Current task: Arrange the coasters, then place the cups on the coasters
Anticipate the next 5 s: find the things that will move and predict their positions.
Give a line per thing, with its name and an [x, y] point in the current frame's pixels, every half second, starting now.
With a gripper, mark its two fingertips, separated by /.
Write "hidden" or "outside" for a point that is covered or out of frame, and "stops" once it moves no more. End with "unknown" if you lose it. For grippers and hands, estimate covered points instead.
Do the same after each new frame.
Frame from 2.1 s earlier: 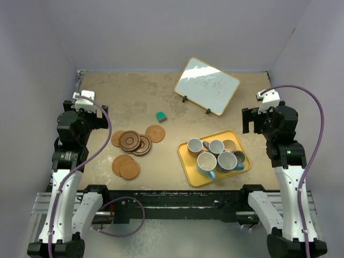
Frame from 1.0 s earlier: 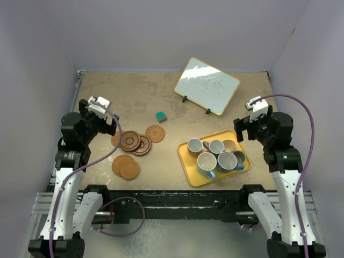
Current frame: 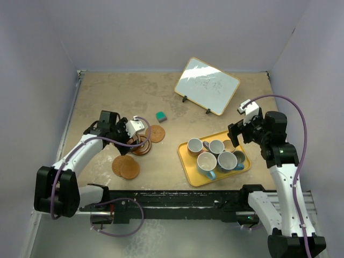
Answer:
dark wooden coaster: [130, 141] [130, 141] [130, 132] [134, 120] [142, 111] [147, 110] [149, 110] stops
dark wooden coaster: [141, 145] [141, 145] [144, 142] [145, 142] [145, 142] [145, 142] [145, 143] [143, 142] [131, 130] [125, 117] [125, 109]
woven tan coaster: [155, 133] [155, 133] [155, 133] [155, 133] [155, 133] [155, 133] [155, 133] [155, 134] [147, 131] [136, 123] [132, 119]
light wooden coaster: [120, 139] [120, 139] [120, 139] [120, 139] [120, 139] [120, 139] [120, 139] [119, 139] [113, 139] stops
robot's left gripper: [125, 135]/[133, 150] [125, 138]/[132, 152] [130, 130]/[134, 138] [139, 120]/[141, 125] [147, 114]/[149, 117] [152, 112]/[156, 118] [142, 122]/[147, 134] [140, 129]/[144, 140] [124, 117]/[131, 127] [118, 104]/[125, 113] [118, 99]/[127, 105]

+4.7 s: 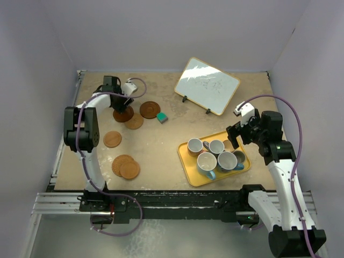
dark wooden coaster: [123, 113] [127, 106] [129, 106] [130, 107] [128, 108] [128, 110] [129, 115] [131, 120] [131, 122] [131, 121] [130, 116]
woven tan coaster: [134, 121] [131, 117] [131, 118] [130, 119] [128, 119] [127, 121] [131, 127] [135, 133] [135, 137] [135, 137] [132, 133]
robot's left gripper: [116, 102]/[124, 110] [120, 97]/[129, 103] [128, 101]/[137, 107] [143, 108]/[149, 117] [136, 120]/[142, 128] [126, 120]/[134, 127] [129, 125]/[136, 133] [134, 137]/[138, 144] [136, 126]/[141, 133] [135, 131]/[140, 138] [134, 125]/[140, 132]

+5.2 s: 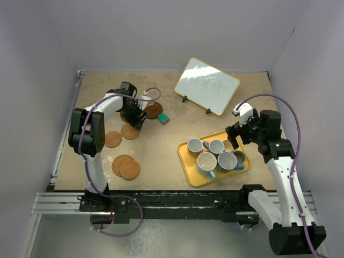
dark wooden coaster: [130, 114] [130, 113] [130, 112] [130, 110] [130, 109] [130, 108] stops
woven tan coaster: [130, 131] [131, 131] [131, 131] [128, 130] [127, 129] [129, 125] stops
robot's left gripper: [134, 123]/[141, 130] [135, 123]/[142, 130] [132, 129]/[139, 137] [128, 128]/[135, 136] [127, 128]/[134, 135] [130, 122]/[137, 129] [142, 117]/[148, 125] [151, 121]/[156, 129] [153, 118]/[158, 125] [153, 118]/[158, 126] [138, 130]/[142, 142]

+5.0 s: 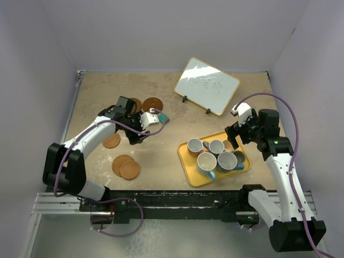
light wooden coaster: [111, 140] [111, 140] [111, 140] [115, 142] [121, 144] [125, 146] stops
robot's left gripper: [138, 129]/[142, 142] [110, 134]/[117, 143] [107, 133]/[114, 141] [115, 134]/[121, 143] [123, 137]/[128, 146] [127, 139]/[131, 148] [127, 139]/[132, 148] [128, 136]/[134, 145] [129, 124]/[136, 132] [124, 116]/[132, 123] [123, 119]/[130, 127]

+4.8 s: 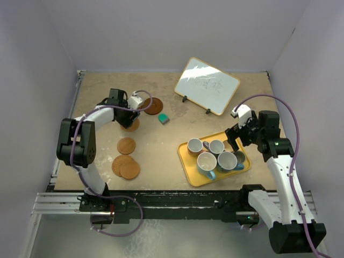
woven tan coaster: [123, 165] [123, 165] [123, 165] [123, 165] [123, 166] [124, 167] [129, 167] [147, 165] [154, 148] [154, 135] [152, 130]
light wooden coaster: [130, 169] [130, 169] [130, 169] [130, 169] [130, 170] [131, 171] [135, 172] [148, 172] [152, 153] [153, 140] [152, 135]
robot's left gripper: [123, 118]/[131, 125] [123, 120]/[130, 127] [122, 121]/[130, 129] [124, 126]/[130, 139] [118, 152]/[118, 165] [118, 155]/[118, 168] [125, 157]/[124, 168] [143, 151]/[142, 162] [151, 130]/[153, 140] [144, 118]/[147, 128] [143, 117]/[146, 126]

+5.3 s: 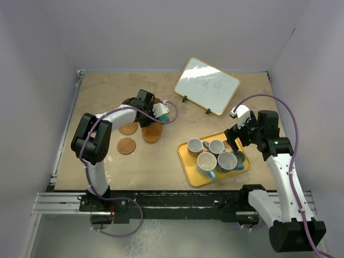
robot's left gripper: [143, 115]/[146, 124] [143, 114]/[147, 123] [150, 110]/[154, 119] [158, 110]/[162, 119] [164, 112]/[169, 121] [156, 115]/[163, 125] [151, 123]/[159, 130] [152, 124]/[160, 131] [153, 125]/[160, 132] [152, 129]/[158, 135] [155, 133]/[160, 140]

